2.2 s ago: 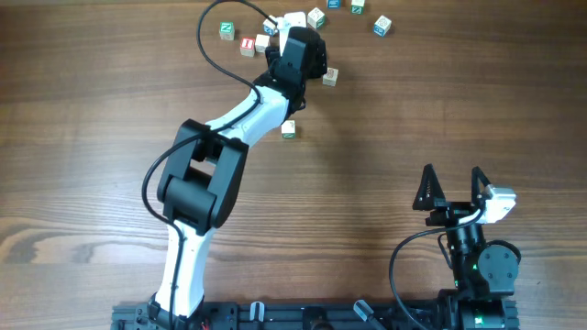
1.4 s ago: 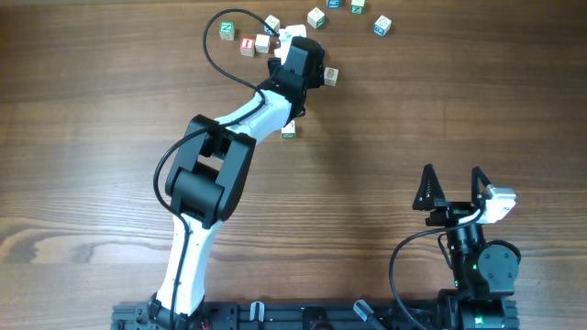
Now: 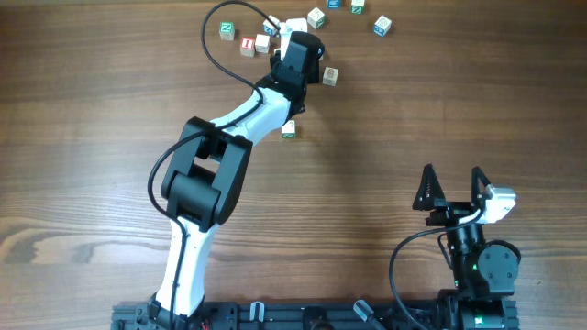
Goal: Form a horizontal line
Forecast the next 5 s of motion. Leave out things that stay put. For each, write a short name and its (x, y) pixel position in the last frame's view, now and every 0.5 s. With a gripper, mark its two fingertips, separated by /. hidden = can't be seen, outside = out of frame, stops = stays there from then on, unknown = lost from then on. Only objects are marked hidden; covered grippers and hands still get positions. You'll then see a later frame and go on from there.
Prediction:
robot's left gripper: (291, 53)/(306, 52) (290, 57)/(307, 56) (290, 55)/(308, 55) (293, 61)/(305, 61) (294, 60)/(303, 60) (291, 54)/(300, 54) (311, 90)/(320, 91) (307, 111)/(316, 111) (304, 123)/(315, 123) (305, 119)/(319, 119) (308, 112)/(325, 112)

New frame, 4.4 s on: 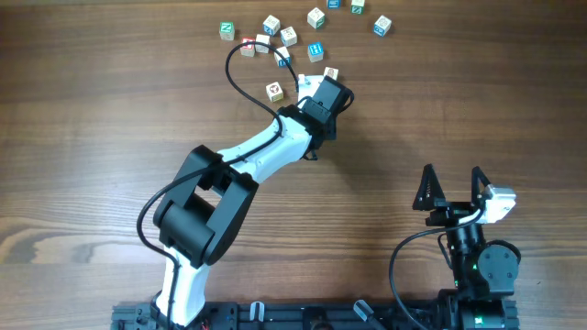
robot's left gripper: (305, 119)/(319, 119) (306, 115)/(324, 115) (328, 101)/(328, 101) (341, 116)/(341, 116) (334, 114)/(334, 114) (324, 109)/(324, 109) (321, 110)/(321, 110) (316, 104)/(316, 104) (313, 106)/(313, 106) (315, 102)/(316, 102) (307, 76)/(308, 75)

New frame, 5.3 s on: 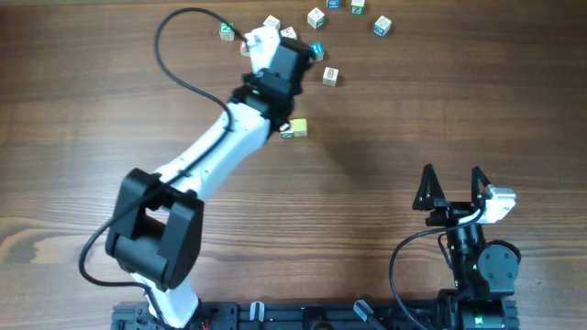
robot's left gripper: (267, 69)/(269, 68) (211, 98)/(218, 95) (213, 111)/(230, 104) (233, 102)/(253, 96) (241, 79)/(260, 71) (246, 70)/(264, 62) (226, 83)/(243, 74) (219, 83)/(236, 73) stops
robot's right gripper: (429, 166)/(474, 168) (429, 166)/(474, 168) (440, 159)/(480, 161) (408, 135)/(444, 134) (361, 103)/(386, 107) (324, 66)/(361, 67) (309, 51)/(346, 49) (296, 2)/outside (298, 23)/(328, 21) (301, 17)/(325, 15) (303, 21)/(324, 18)

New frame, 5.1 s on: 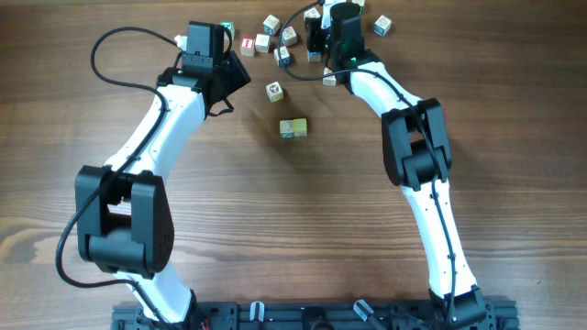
blue-topped letter block: (315, 52) (315, 52) (315, 52) (315, 52) hidden hidden hidden hidden (322, 64) (322, 64) hidden
white block with red and green letters: (312, 16) (303, 8) (303, 8) (303, 8) hidden hidden (303, 8) hidden hidden hidden hidden
robot's left gripper: (218, 84)/(240, 70) (218, 83)/(240, 69) (217, 83)/(241, 69) (199, 94)/(226, 76) (193, 98)/(228, 72) stops
robot's right gripper: (308, 20)/(319, 19) (316, 16)/(321, 16) (304, 18)/(334, 15) (280, 36)/(308, 30) (274, 32)/(298, 22) (275, 27)/(297, 17) (278, 38)/(297, 30) (286, 40)/(298, 36) (295, 41)/(306, 38) (279, 21)/(310, 12) (282, 32)/(307, 26)

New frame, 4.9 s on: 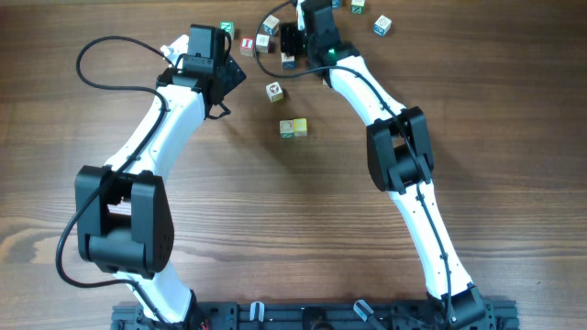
white picture block: hidden hidden hidden hidden (347, 78) (333, 114) (327, 118) stops
robot's left gripper: (194, 98)/(228, 72) (194, 98)/(228, 72) (194, 98)/(228, 72) (194, 98)/(228, 72) (196, 98)/(230, 71) (210, 122)/(247, 100) (205, 155)/(243, 135) (214, 144)/(250, 123) (236, 125)/(236, 125) (267, 116)/(267, 116) (273, 114)/(273, 114)
robot's right gripper: (281, 29)/(309, 23) (288, 30)/(301, 28) (293, 36)/(306, 34) (314, 25)/(329, 21) (335, 72)/(352, 70) (323, 108)/(338, 107) (319, 109)/(340, 109) (335, 92)/(344, 93) (340, 96)/(341, 96) (342, 97)/(342, 97) (344, 92)/(347, 92)

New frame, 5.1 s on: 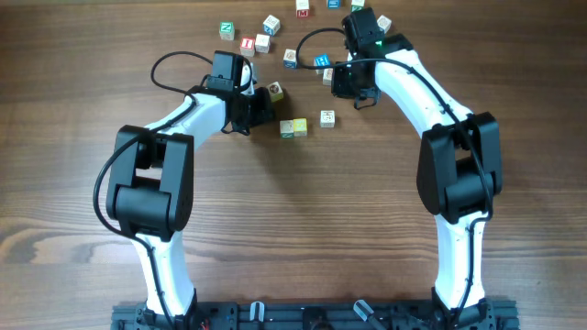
white picture block: (327, 118) (327, 118) (327, 118) (327, 120) (326, 124) (326, 125) (325, 125) (322, 125) (320, 126) (314, 127) (314, 127)
robot's right gripper: (343, 91)/(346, 91) (342, 97)/(345, 97) (340, 104)/(343, 104) (332, 109)/(332, 109) (334, 114)/(334, 114) (343, 116)/(343, 116) (352, 123)/(352, 123) (336, 120)/(336, 120) (331, 119)/(331, 119) (323, 124)/(323, 124) (324, 125)/(324, 126)

